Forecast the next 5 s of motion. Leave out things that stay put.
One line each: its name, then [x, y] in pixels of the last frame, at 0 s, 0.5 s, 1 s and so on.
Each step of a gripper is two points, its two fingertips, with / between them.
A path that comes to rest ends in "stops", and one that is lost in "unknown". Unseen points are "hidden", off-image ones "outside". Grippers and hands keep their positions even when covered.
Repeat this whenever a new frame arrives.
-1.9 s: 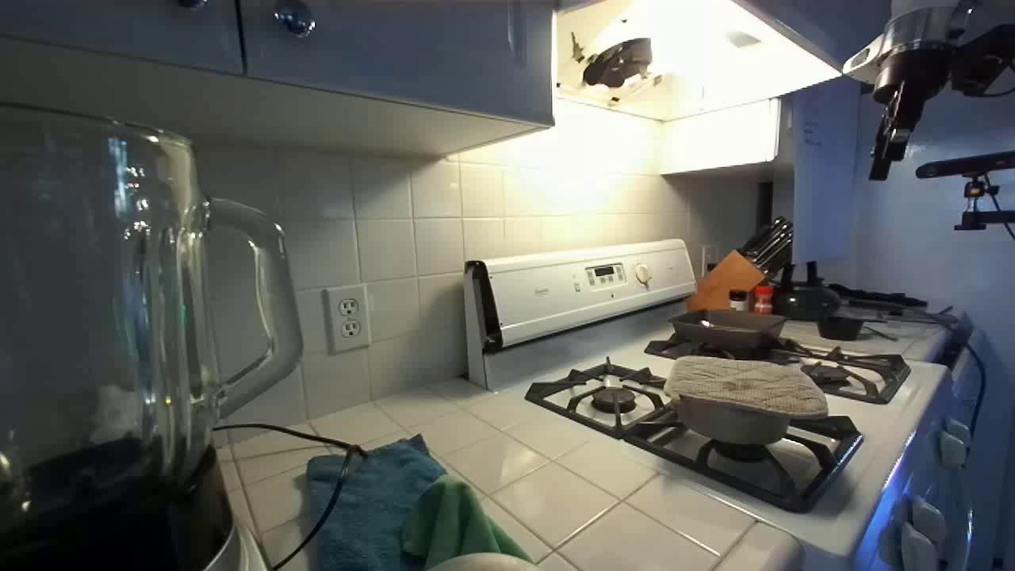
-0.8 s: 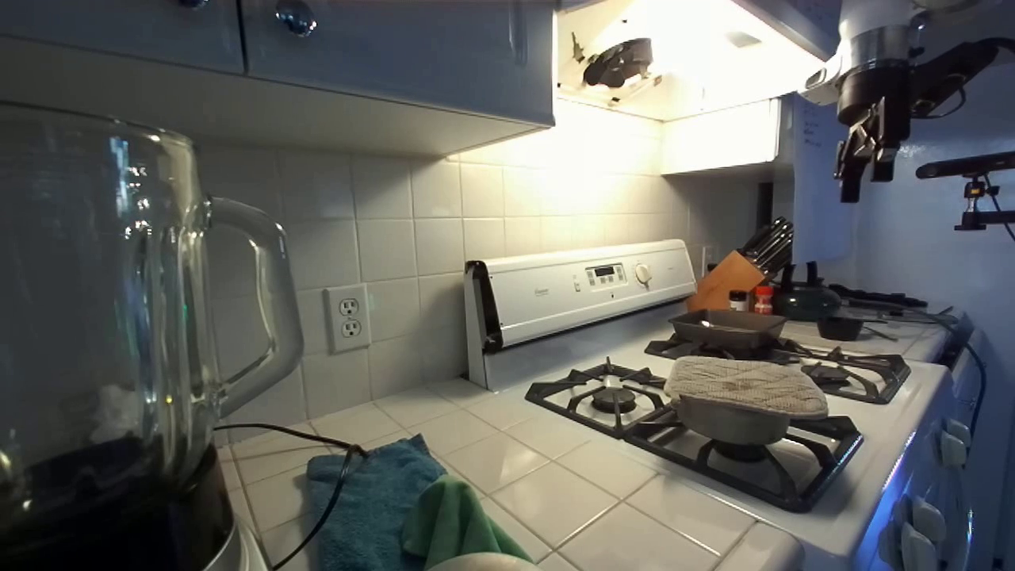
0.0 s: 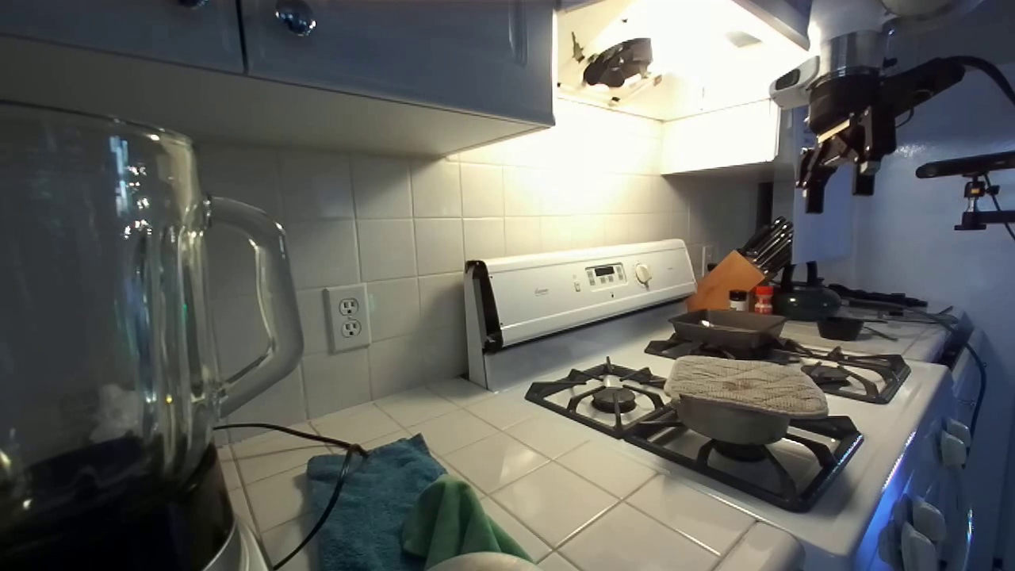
gripper: [817, 214]/[861, 198] [817, 216]/[859, 200] [805, 244]/[845, 228] [785, 269]/[829, 251] [745, 296]/[796, 288] [721, 300]/[772, 295] [721, 300]/[772, 295] [714, 310]/[768, 308] [702, 335]/[752, 344] [685, 354]/[731, 367] [678, 367]/[733, 379]

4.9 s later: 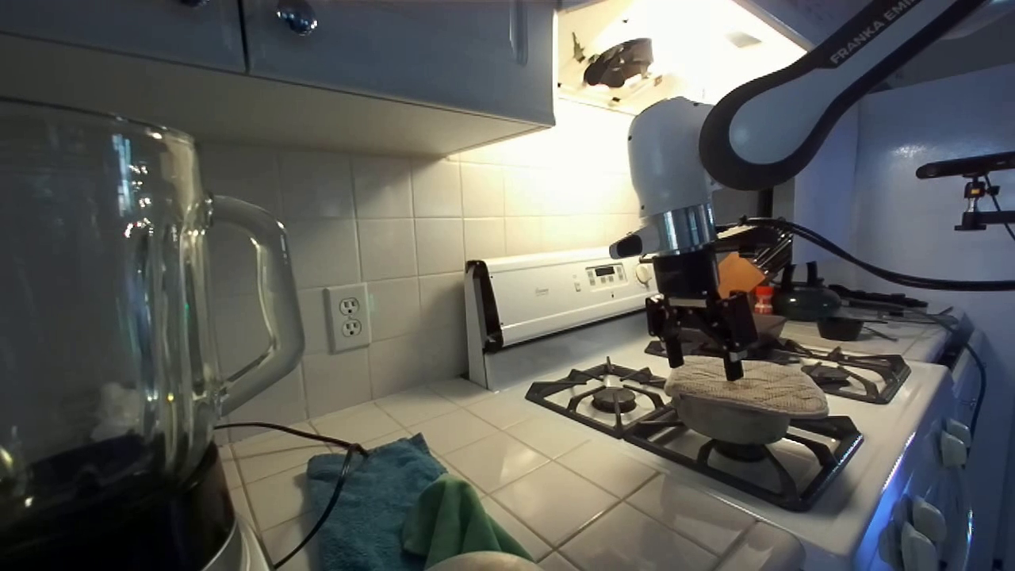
grey quilted pot holder: [744, 384] [744, 384] [743, 384] [743, 384] [744, 384] [744, 384] [744, 384] [743, 383] [741, 378] [730, 360] [711, 339]
gripper: [679, 367]/[732, 379] [662, 373]/[720, 381] [649, 388]/[707, 395] [660, 398]/[690, 401] [659, 396]/[685, 398] [655, 403]/[711, 405] [668, 416]/[695, 417] [667, 402]/[671, 402] [662, 377]/[666, 377] [658, 339]/[662, 339] [658, 305]/[662, 305]

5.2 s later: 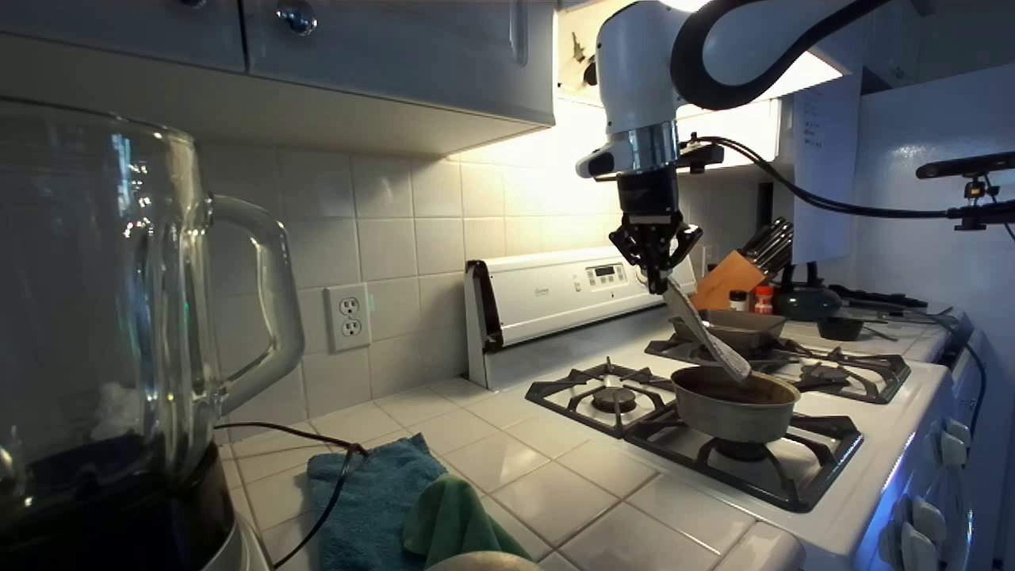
grey quilted pot holder: [703, 332] [682, 323] [672, 331] [656, 341] [639, 341] [606, 371] [584, 397] [578, 369] [579, 378] [594, 399] [613, 419]
gripper: [657, 292]/[660, 292] [652, 279]/[655, 280] [643, 288]/[647, 288] [621, 307]/[625, 308] [603, 304]/[606, 305] [591, 315]/[595, 316] [586, 335]/[591, 335] [568, 314]/[572, 314] [566, 316]/[570, 316] [588, 357]/[592, 357] [620, 369]/[625, 367]

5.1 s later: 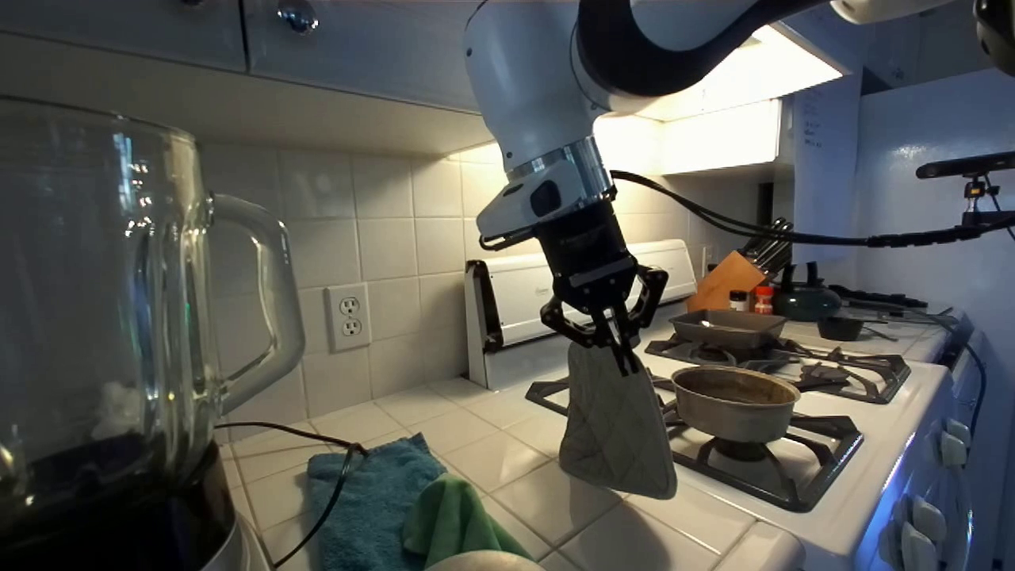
grey quilted pot holder: [615, 422] [629, 437] [626, 440] [632, 455] [658, 485] stops
gripper: [625, 370]/[630, 368] [643, 378]/[648, 376] [631, 384]/[636, 382] [603, 388]/[630, 378] [577, 389]/[642, 366] [568, 416]/[595, 410] [579, 436]/[579, 436] [601, 459]/[602, 459] [602, 471]/[602, 470] [601, 484]/[602, 484] [592, 487]/[593, 486]

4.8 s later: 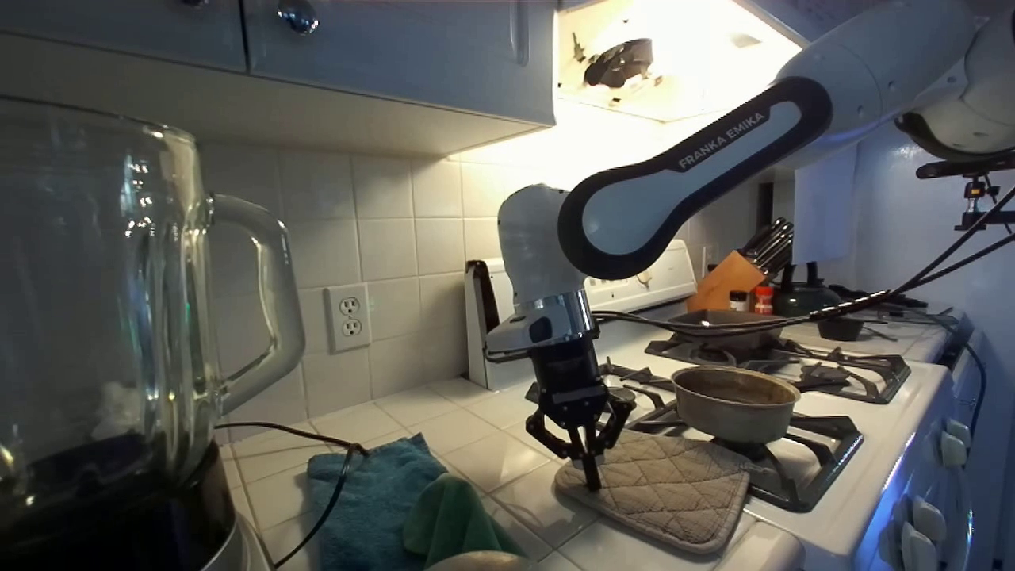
grey quilted pot holder: [657, 485] [656, 485] [655, 485] [655, 486] [656, 489] [655, 494] [647, 498] [627, 501] [609, 501] [596, 499] [591, 496]
gripper: [594, 486]/[595, 486] [586, 487]/[587, 487] [577, 484]/[578, 484] [580, 469]/[581, 469] [591, 476]/[592, 476] [592, 485]/[592, 485] [582, 494]/[583, 494] [564, 496]/[564, 496] [546, 496]/[547, 496] [532, 492]/[533, 492] [528, 481]/[528, 481]

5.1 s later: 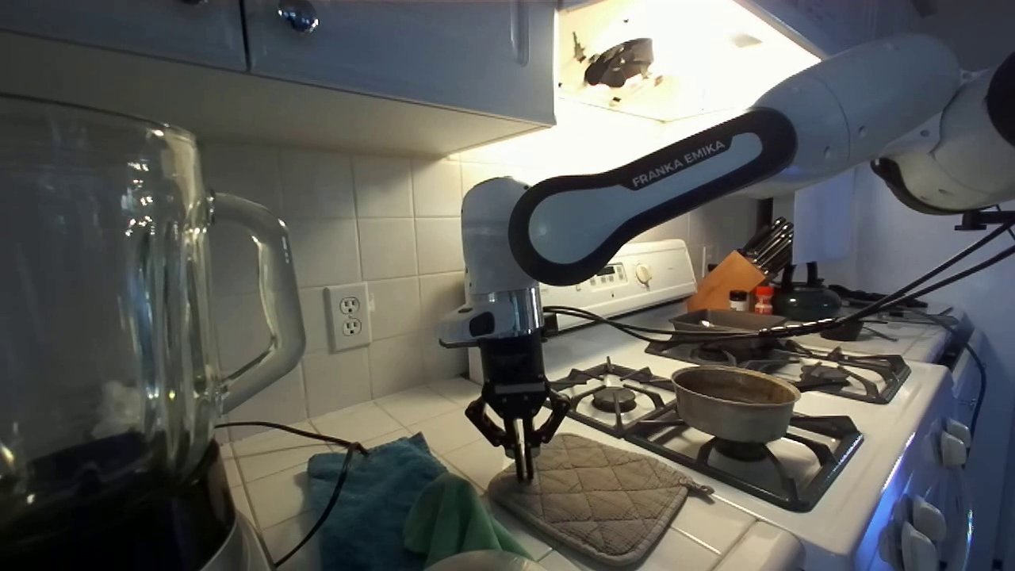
gripper: [525, 477]/[530, 476] [510, 401]/[550, 401] [575, 395]/[635, 382] [603, 386]/[663, 371] [617, 363]/[674, 361] [649, 360]/[698, 364] [668, 356]/[710, 360] [666, 348]/[694, 355] [677, 345]/[681, 355] [693, 360]/[690, 372] [701, 365]/[697, 378]

